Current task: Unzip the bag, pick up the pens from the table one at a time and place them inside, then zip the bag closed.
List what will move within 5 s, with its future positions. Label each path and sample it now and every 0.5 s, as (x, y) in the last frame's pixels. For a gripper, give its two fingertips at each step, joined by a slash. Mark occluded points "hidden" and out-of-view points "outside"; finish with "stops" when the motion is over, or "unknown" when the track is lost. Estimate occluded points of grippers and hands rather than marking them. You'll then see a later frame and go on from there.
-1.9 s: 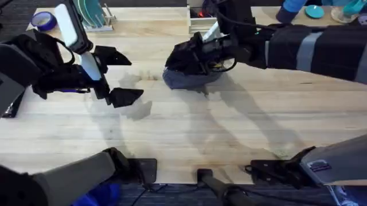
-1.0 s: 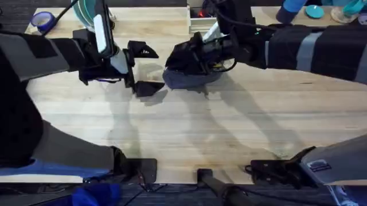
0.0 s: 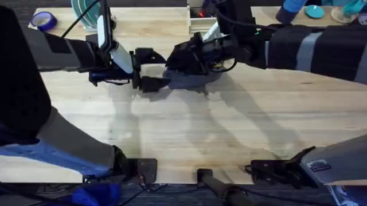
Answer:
robot's left gripper: (167, 63)/(170, 78) (168, 70)/(168, 70) stops
robot's right gripper: (169, 65)/(169, 65) (169, 65)/(169, 65) (173, 61)/(173, 61) (178, 60)/(178, 60) (187, 61)/(187, 61) (192, 61)/(192, 61) (200, 60)/(200, 60) (208, 65)/(209, 65) (209, 67)/(209, 67) (202, 68)/(225, 64) (197, 67)/(221, 64)

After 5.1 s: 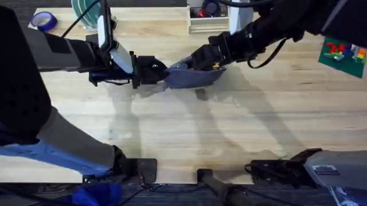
robot's right gripper: (196, 66)/(219, 63) (185, 69)/(203, 63) (187, 77)/(199, 64) (188, 79)/(199, 65) (180, 71)/(196, 69) (179, 67)/(197, 66) (172, 69)/(190, 67) (166, 69)/(183, 68) (165, 69)/(180, 70) (166, 63)/(179, 68) (164, 60)/(173, 66)

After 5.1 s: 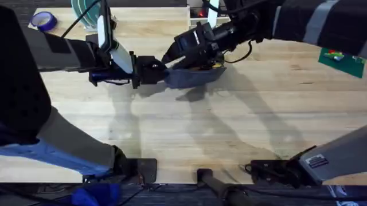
robot's right gripper: (164, 59)/(173, 66) (158, 47)/(168, 45) (178, 66)/(195, 48) (183, 72)/(202, 59) (177, 71)/(196, 62) (175, 68)/(195, 61) (174, 66)/(194, 59) (171, 67)/(191, 62) (166, 68)/(186, 63) (158, 70)/(179, 65) (152, 72)/(173, 69)

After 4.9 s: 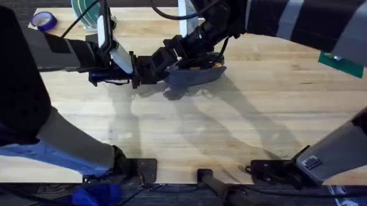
robot's left gripper: (168, 70)/(168, 70) (168, 70)/(168, 70) (168, 70)/(168, 70) (168, 70)/(168, 70) (168, 70)/(168, 70) (168, 70)/(168, 70) (168, 70)/(168, 70) (167, 68)/(168, 72) (165, 60)/(171, 82) (162, 63)/(167, 84) (149, 71)/(155, 93)
robot's right gripper: (154, 71)/(174, 68) (152, 70)/(169, 69) (139, 58)/(152, 57) (161, 66)/(178, 58) (172, 66)/(180, 41) (178, 69)/(176, 37) (176, 69)/(173, 37) (175, 72)/(171, 40) stops

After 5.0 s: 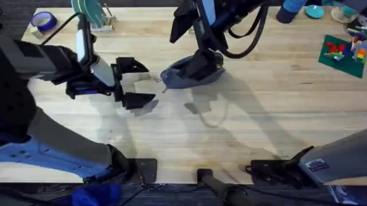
robot's left gripper: (149, 71)/(155, 93) (133, 71)/(142, 93) stops
robot's right gripper: (176, 73)/(171, 42) (167, 83)/(157, 50) (167, 84)/(155, 56) (170, 85)/(154, 58) (176, 84)/(157, 61) (175, 84)/(156, 62) (172, 85)/(155, 65) (163, 76)/(163, 75) (163, 76)/(163, 76) (160, 76)/(160, 76) (158, 75)/(158, 75)

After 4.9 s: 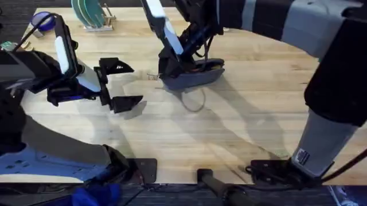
robot's left gripper: (134, 71)/(142, 94) (144, 73)/(149, 96) (155, 64)/(160, 88) (166, 66)/(170, 89) (166, 66)/(170, 88) (167, 73)/(168, 80) (168, 76)/(168, 77) stops
robot's right gripper: (159, 76)/(159, 76) (159, 71)/(159, 71) (159, 72)/(159, 72) (159, 73)/(159, 72) (159, 73)/(159, 72) (159, 73)/(159, 72) (159, 73)/(159, 73) (162, 71)/(162, 71) (169, 68)/(169, 68) (176, 66)/(176, 66) (184, 65)/(184, 65)

